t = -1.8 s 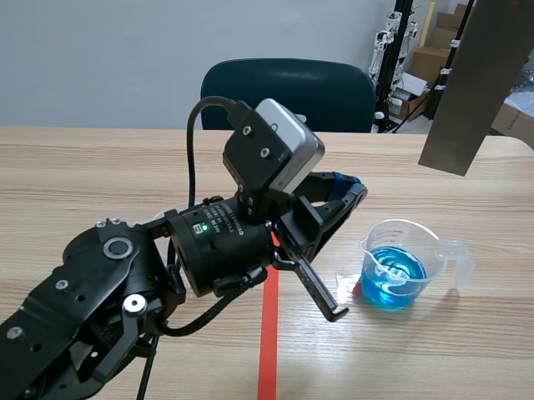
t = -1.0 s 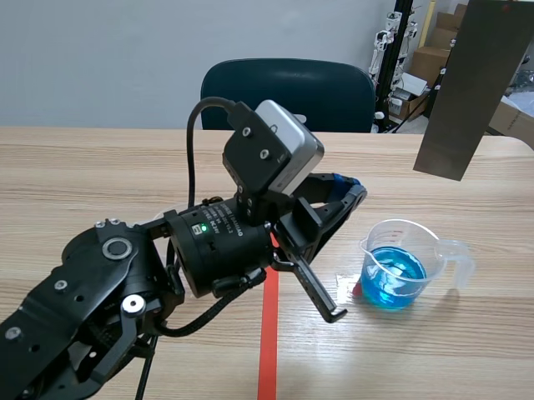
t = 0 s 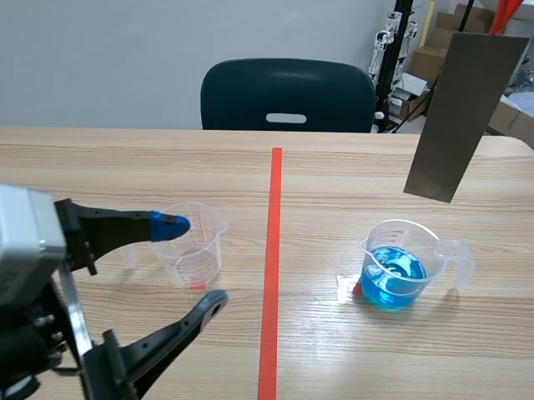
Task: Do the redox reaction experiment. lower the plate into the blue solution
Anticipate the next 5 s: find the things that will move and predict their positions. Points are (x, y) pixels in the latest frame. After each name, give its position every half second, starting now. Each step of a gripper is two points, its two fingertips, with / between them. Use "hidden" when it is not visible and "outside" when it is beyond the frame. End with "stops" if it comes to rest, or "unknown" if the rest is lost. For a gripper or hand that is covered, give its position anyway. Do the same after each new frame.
metal plate with red tab: (460, 112) (457, 120) (451, 128) (449, 142) (444, 159) (436, 177) (432, 183) (428, 186) (419, 203) (415, 213) (409, 223)
robot's left gripper: (194, 235)/(225, 292) (104, 287)/(125, 382) outside outside outside outside outside stops
robot's right gripper: outside outside outside outside (503, 33)/(504, 31) (488, 69)/(489, 67) (483, 70)/(484, 68) (469, 91)/(470, 89) (463, 104)/(464, 103) (453, 124)/(454, 123) (435, 141)/(436, 140)

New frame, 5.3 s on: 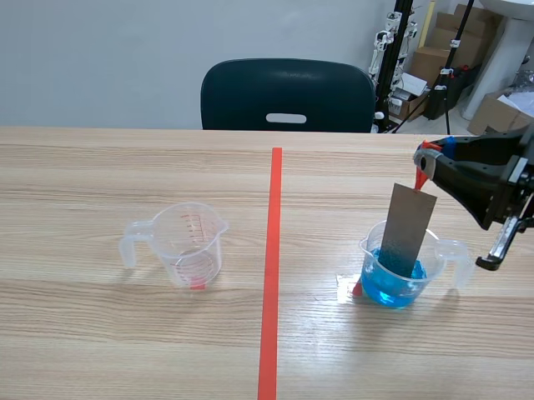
robot's right gripper: (431, 150)/(432, 148) (430, 160)/(431, 159) (431, 173)/(432, 172) stops

